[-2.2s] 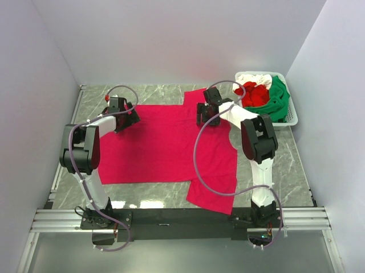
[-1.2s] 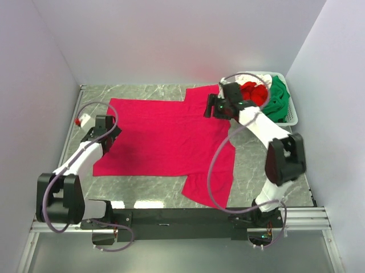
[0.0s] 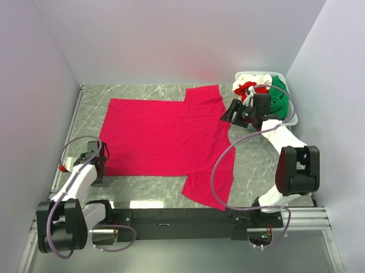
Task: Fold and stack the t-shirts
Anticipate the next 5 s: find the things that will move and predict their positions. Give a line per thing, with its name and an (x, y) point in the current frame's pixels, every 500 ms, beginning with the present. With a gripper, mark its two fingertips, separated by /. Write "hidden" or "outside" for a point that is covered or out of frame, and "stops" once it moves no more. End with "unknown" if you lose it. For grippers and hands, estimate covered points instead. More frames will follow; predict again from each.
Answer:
crimson t-shirt: (171, 144) (171, 144) (171, 144) (171, 143) (172, 143) (172, 143) (172, 143) (172, 143) (172, 144) (172, 140) (170, 133)
robot's left gripper: (97, 180)/(99, 165) (95, 174)/(96, 167) (96, 169)/(96, 168) (93, 163)/(93, 163) (94, 157)/(94, 157) (94, 155)/(94, 155) (95, 154)/(95, 154) (95, 154)/(95, 154) (95, 155)/(95, 155) (99, 150)/(99, 149) (105, 136)/(105, 136)
robot's right gripper: (221, 118)/(231, 122) (222, 119)/(232, 122) (223, 118)/(233, 122) (199, 131)/(210, 131) (208, 191)/(220, 190) (215, 205)/(228, 206) (213, 205)/(225, 207) (218, 207)/(218, 207) (223, 210)/(223, 210) (221, 186)/(221, 186) (219, 151)/(219, 151)

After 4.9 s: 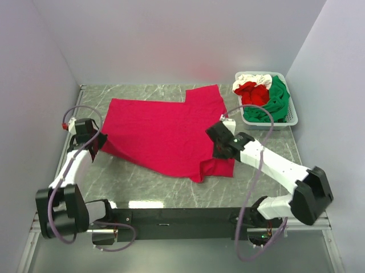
crimson t-shirt: (171, 134) (169, 127) (168, 126) stops
robot's left gripper: (104, 138)/(105, 137) (105, 125)/(105, 125) (105, 122)/(105, 121) (102, 124)/(103, 124) (102, 125)/(102, 124) (103, 122)/(103, 122) (99, 128)/(108, 114) (95, 143)/(105, 129) (91, 147)/(100, 136) (93, 146)/(98, 140) (98, 145)/(98, 145)
robot's right gripper: (219, 154)/(219, 154) (216, 132)/(216, 132) (214, 120)/(214, 120) (213, 119)/(213, 119) (214, 114)/(214, 114) (217, 111)/(217, 111) (213, 113)/(220, 113) (219, 135)/(232, 136) (221, 144)/(232, 145) (229, 150)/(229, 150) (233, 150)/(233, 150)

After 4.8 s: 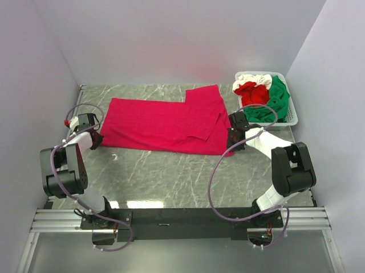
robot's left gripper: (96, 144)/(97, 143) (97, 146)/(97, 146) (95, 145)/(103, 136) (100, 143)/(102, 142) (98, 144)/(98, 144) (92, 150)/(98, 143) (110, 135)/(126, 123) (135, 144)/(151, 135) stops
robot's right gripper: (231, 150)/(231, 150) (234, 149)/(234, 149) (234, 149)/(234, 149) (234, 149)/(234, 149) (234, 150)/(234, 150) (235, 150)/(240, 151) (224, 138)/(235, 139) (206, 142)/(215, 141) (205, 142)/(210, 142) (205, 129)/(205, 129) (193, 121)/(203, 120)

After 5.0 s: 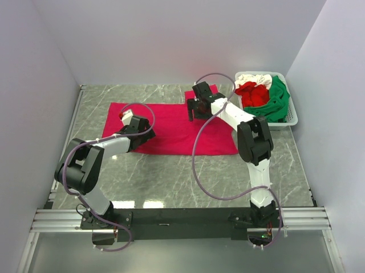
crimson t-shirt: (169, 125) (169, 125) (169, 125) (169, 128) (168, 131) (167, 138) (167, 140) (167, 140) (166, 142) (166, 145) (166, 146)
robot's left gripper: (136, 143)/(151, 134) (152, 136)/(169, 130) (138, 141)/(153, 133) (131, 141)/(146, 132) (130, 147)/(145, 138) (128, 157)/(142, 147) (125, 150)/(140, 139) (127, 156)/(142, 145) (126, 159)/(141, 148) (122, 164)/(137, 152) (101, 127)/(114, 115)
robot's right gripper: (192, 120)/(203, 119) (201, 120)/(215, 119) (212, 142)/(225, 142) (215, 141)/(227, 142) (215, 151)/(227, 152) (214, 159)/(226, 160) (209, 156)/(223, 157) (207, 160)/(220, 160) (207, 162)/(220, 162) (207, 166)/(220, 166) (200, 138)/(214, 138)

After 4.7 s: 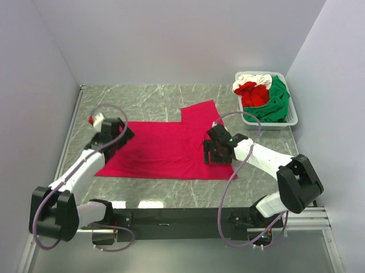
robot's left gripper: (116, 146)/(131, 133) (96, 127)/(108, 117) (97, 122)/(106, 115) (98, 122)/(106, 116) (102, 122)/(105, 120) (103, 121)/(103, 121) (104, 121)/(104, 121) (107, 120)/(107, 120) (106, 117)/(106, 117) stops
robot's right gripper: (206, 163)/(220, 162) (201, 137)/(215, 137) (204, 140)/(217, 140) (203, 138)/(216, 138) (202, 128)/(215, 129) (208, 105)/(220, 108) (208, 101)/(218, 104) (206, 101)/(216, 104) (207, 104)/(213, 105) (209, 105)/(209, 105) (211, 105)/(211, 105)

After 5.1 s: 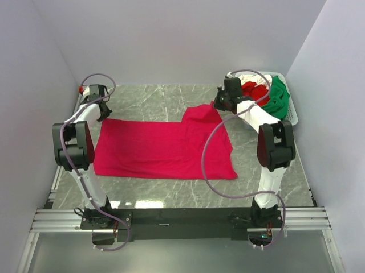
crimson t-shirt: (165, 146) (164, 150) (164, 154) (164, 158) stops
robot's left gripper: (104, 117)/(104, 117) (99, 127)/(99, 127) (92, 134)/(92, 134) (89, 140)/(89, 140) (76, 153)/(88, 140) (101, 139)/(116, 127) (117, 142)/(132, 132) (118, 141)/(133, 131) stops
robot's right gripper: (213, 106)/(213, 106) (220, 120)/(220, 120) (226, 133)/(226, 133) (228, 145)/(228, 145) (223, 154)/(232, 155) (210, 149)/(219, 149) (195, 145)/(203, 144) (198, 146)/(198, 146) (197, 150)/(197, 150) (189, 169)/(194, 167) (192, 156)/(203, 154)

